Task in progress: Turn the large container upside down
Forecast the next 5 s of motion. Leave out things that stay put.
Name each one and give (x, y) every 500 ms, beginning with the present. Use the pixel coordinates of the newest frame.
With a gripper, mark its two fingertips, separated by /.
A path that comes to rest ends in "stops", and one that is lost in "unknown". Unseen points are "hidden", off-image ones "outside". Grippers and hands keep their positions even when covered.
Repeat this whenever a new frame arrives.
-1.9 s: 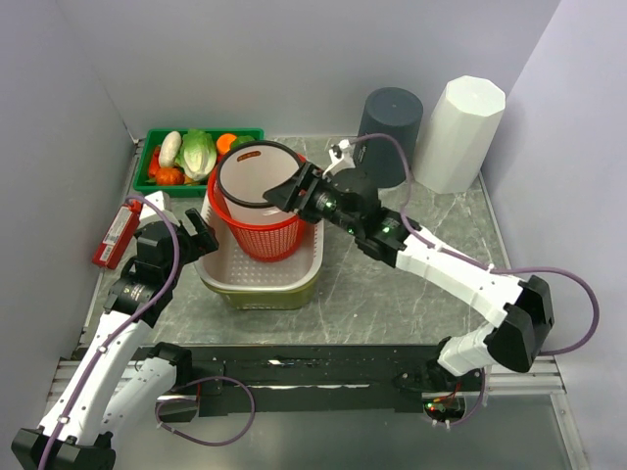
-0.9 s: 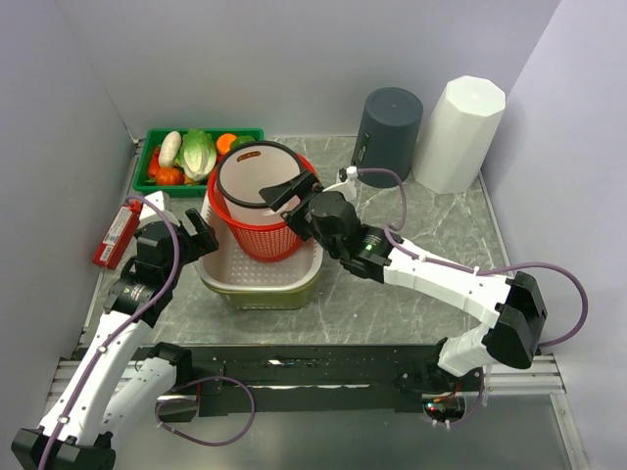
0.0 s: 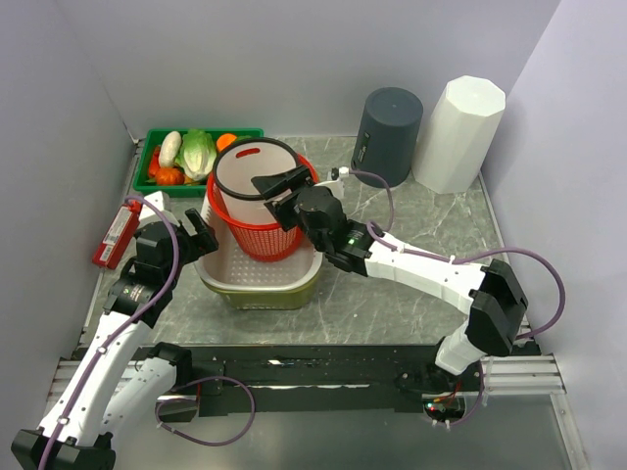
robot's right gripper: (255, 178)/(268, 201) (264, 178)/(275, 196) (265, 172)/(271, 191) (267, 173)/(272, 188) (273, 168)/(276, 178) (266, 167)/(269, 173) (265, 168)/(268, 174) (268, 168)/(271, 178) (269, 170)/(271, 176) (269, 163)/(270, 169) (275, 159)/(276, 164)

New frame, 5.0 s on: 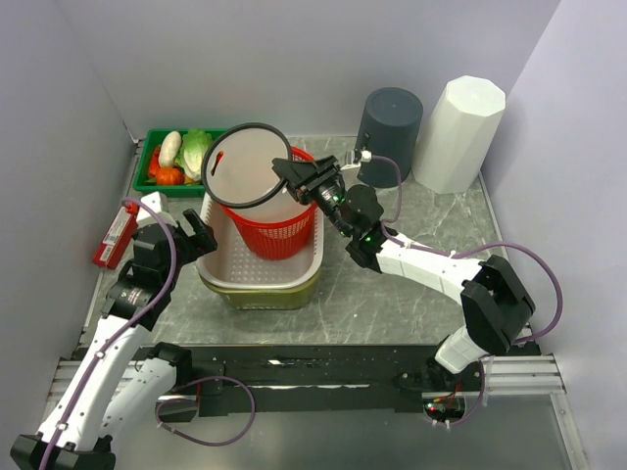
white bin with black rim: (260, 184) (257, 177) (255, 165) (271, 147) (323, 139) (378, 172) (428, 206) (444, 220) (455, 224) (455, 225) (448, 225)
robot's right gripper: (275, 159)/(276, 164) (271, 153)/(271, 157) (267, 147)/(268, 151) (283, 137)/(285, 138) (327, 135)/(331, 136) (370, 166)/(376, 168) (389, 196)/(398, 198) (388, 214)/(399, 214) (395, 224)/(405, 223) (393, 229)/(403, 227) (388, 240)/(397, 237)

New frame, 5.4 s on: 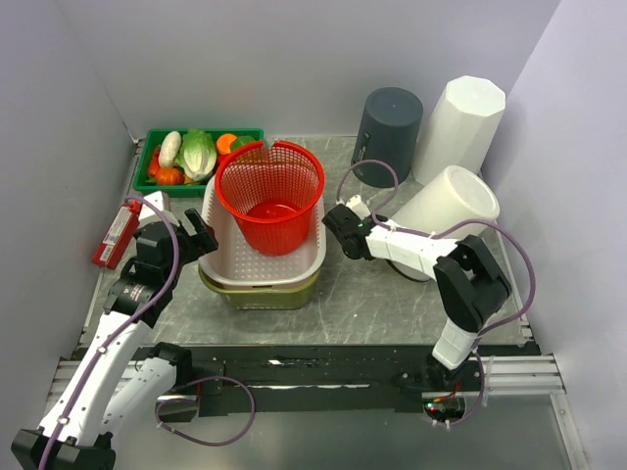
white bin with black rim: (441, 224) (437, 226) (434, 227) (438, 227) (442, 228) (440, 226) (441, 228) (440, 226) (446, 227) (456, 230) (453, 226)
robot's right gripper: (385, 248)/(393, 243) (386, 254)/(393, 251) (384, 258)/(390, 256) (382, 258)/(393, 253) (389, 255)/(400, 251) (388, 259)/(398, 253) (384, 258)/(394, 253) (381, 252)/(391, 248) (400, 254)/(411, 252) (400, 253)/(412, 249) (394, 254)/(405, 249)

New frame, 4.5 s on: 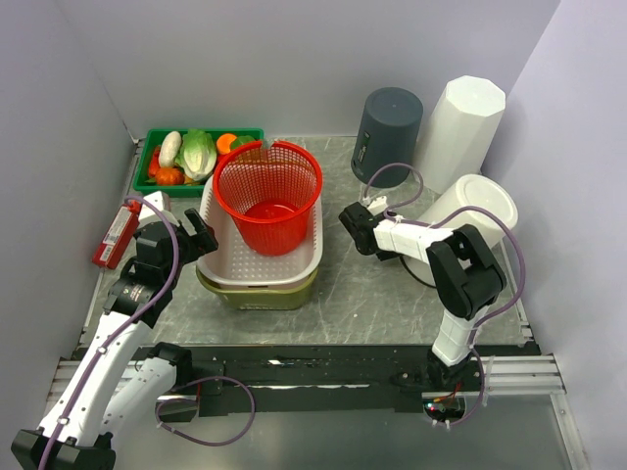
white bin with black rim: (457, 230) (453, 226) (447, 225) (447, 230) (443, 233) (442, 233) (442, 233) (442, 233) (442, 233) (432, 223) (422, 214)
robot's right gripper: (400, 252)/(412, 249) (395, 253)/(405, 248) (386, 250)/(397, 244) (389, 248)/(400, 242) (383, 247)/(396, 242) (377, 225)/(394, 222) (403, 200)/(443, 204) (444, 196)/(482, 211) (456, 211)/(488, 233) (437, 209)/(466, 228) (416, 210)/(444, 223)

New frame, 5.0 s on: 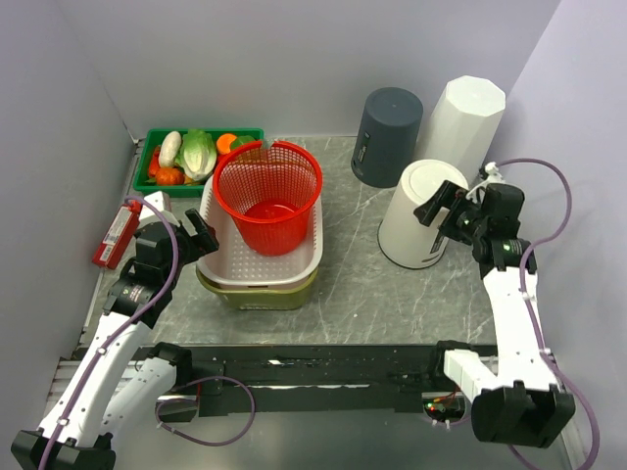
white bin with black rim: (422, 214) (415, 212) (389, 202) (357, 191) (357, 191) (356, 191) (349, 182) (340, 169) (326, 156) (322, 151) (318, 142)
robot's right gripper: (416, 210)/(444, 223) (447, 195)/(476, 215) (408, 189)/(430, 207) (367, 178)/(387, 192) (386, 187)/(412, 191) (386, 213)/(413, 220) (351, 199)/(377, 203) (331, 184)/(357, 189) (313, 171)/(338, 177) (307, 164)/(334, 171) (305, 146)/(333, 154)

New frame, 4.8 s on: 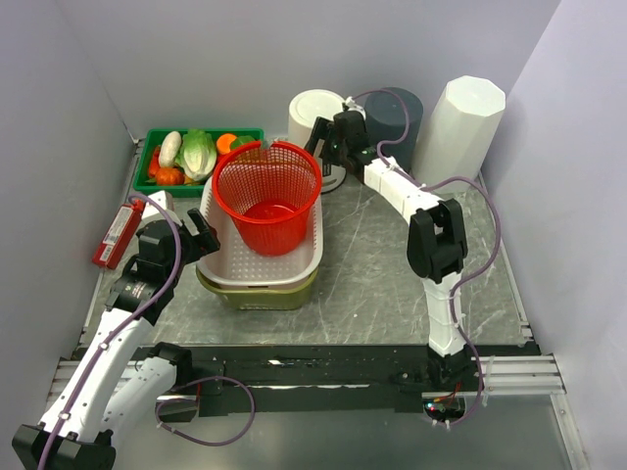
red mesh basket: (267, 197) (267, 197) (267, 197) (266, 198) (265, 199) (265, 199) (265, 199) (265, 199) (265, 198) (258, 199) (254, 198)
robot's right gripper: (305, 149)/(332, 158) (304, 140)/(333, 145) (307, 146)/(337, 150) (310, 138)/(342, 142) (315, 142)/(347, 148) (321, 167)/(349, 174) (326, 179)/(350, 185) (307, 206)/(320, 217) (293, 208)/(302, 218) (292, 205)/(296, 210) (288, 202)/(292, 208)

